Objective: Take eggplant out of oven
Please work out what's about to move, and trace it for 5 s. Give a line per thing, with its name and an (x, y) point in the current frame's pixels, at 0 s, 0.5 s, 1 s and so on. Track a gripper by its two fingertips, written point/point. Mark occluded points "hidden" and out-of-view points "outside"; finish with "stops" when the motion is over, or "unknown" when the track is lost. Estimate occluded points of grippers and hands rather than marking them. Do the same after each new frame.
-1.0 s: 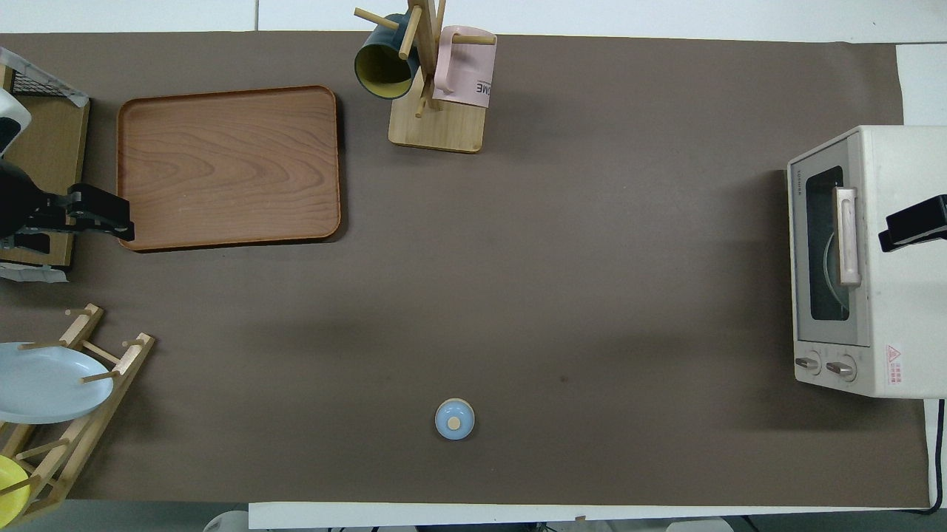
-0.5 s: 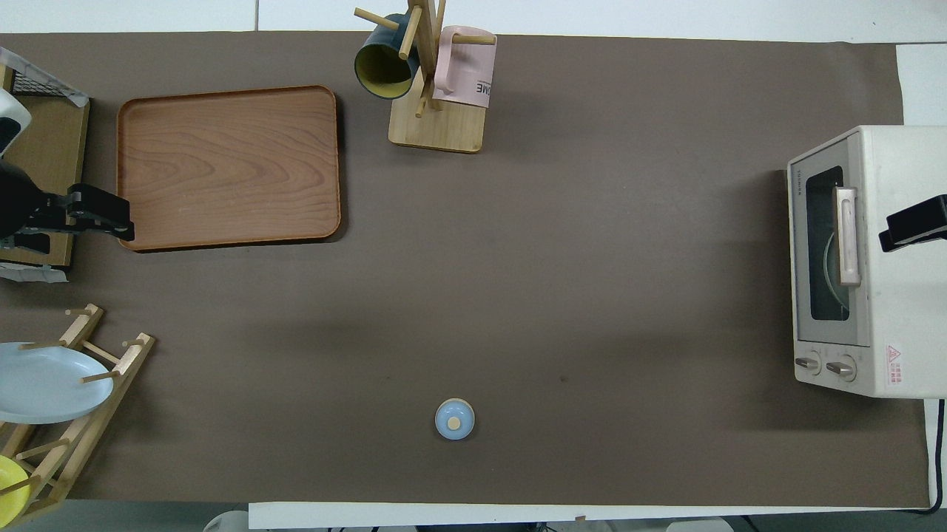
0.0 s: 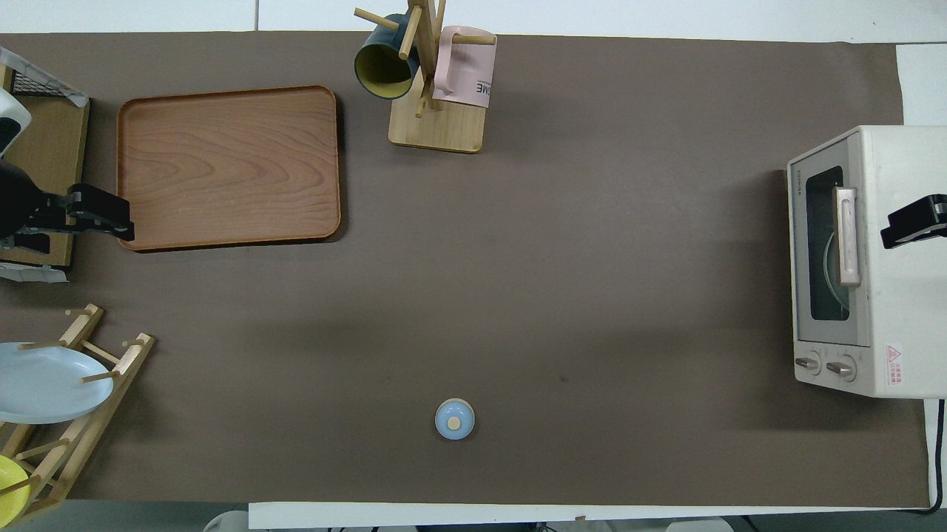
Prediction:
toaster oven door: (829, 241) (829, 241) (829, 241) (797, 242) (760, 247) (747, 251) stops
light green plate: (846, 269) (846, 269) (846, 269) (838, 270) (824, 271) (814, 272) (814, 272) hidden hidden hidden (507, 253)
dark purple eggplant: hidden hidden hidden hidden hidden (826, 241) hidden hidden hidden hidden (515, 211)
robot's left gripper: (124, 231)/(44, 244) (124, 231)/(44, 244) (124, 231)/(44, 244) (124, 231)/(44, 244) (124, 231)/(44, 244) (124, 231)/(44, 244) (124, 231)/(44, 244) (124, 231)/(44, 244) (124, 231)/(44, 244) (132, 235)/(52, 246) (61, 239)/outside
robot's right gripper: outside/(888, 237) (872, 214)/(871, 214) (852, 214)/(851, 214) (820, 223)/(819, 223) (690, 217)/(689, 217) (699, 221)/(671, 223) (773, 239)/(739, 241) (765, 249)/(748, 251) (729, 247)/(727, 248) (603, 260)/(602, 260) (448, 262)/(447, 262)

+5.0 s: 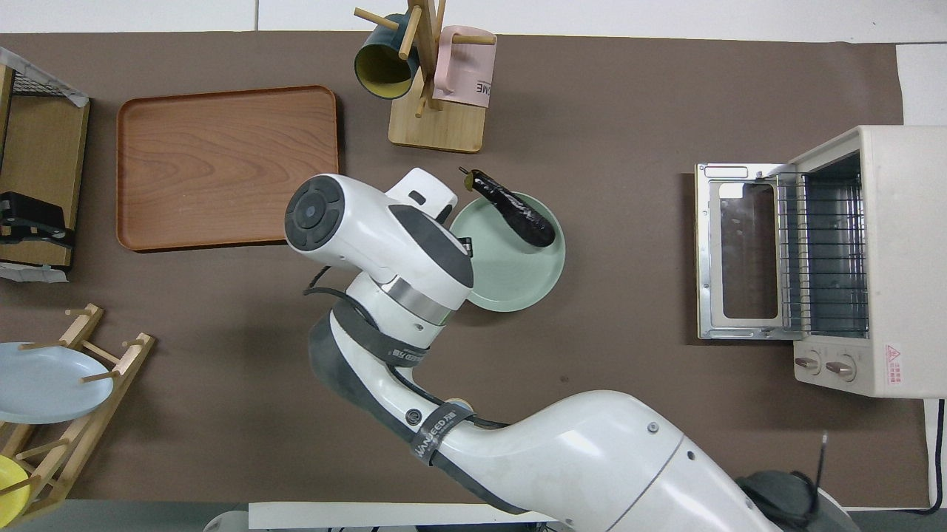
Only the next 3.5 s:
toaster oven door: (747, 251) (747, 251) (747, 251) (747, 251) (747, 251) (755, 249) (788, 243) (829, 241)
light green plate: (507, 253) (450, 267) stops
dark purple eggplant: (515, 211) (458, 240) (422, 256) (420, 257) (420, 257) (404, 248) (331, 212) (241, 176)
robot's left gripper: (58, 239)/outside (33, 243)/outside (228, 235)/(171, 263) (432, 255)/(387, 284) (442, 253)/(398, 279) (433, 256)/(411, 269) (321, 211)/(296, 219) (263, 183)/(233, 186)
robot's right gripper: (444, 262)/(443, 262) (396, 272)/(391, 272) (496, 209)/(468, 210) (635, 236)/(634, 236) (680, 260)/(680, 260) (698, 251)/(697, 251) (759, 238)/(757, 239) (869, 229)/(840, 235)

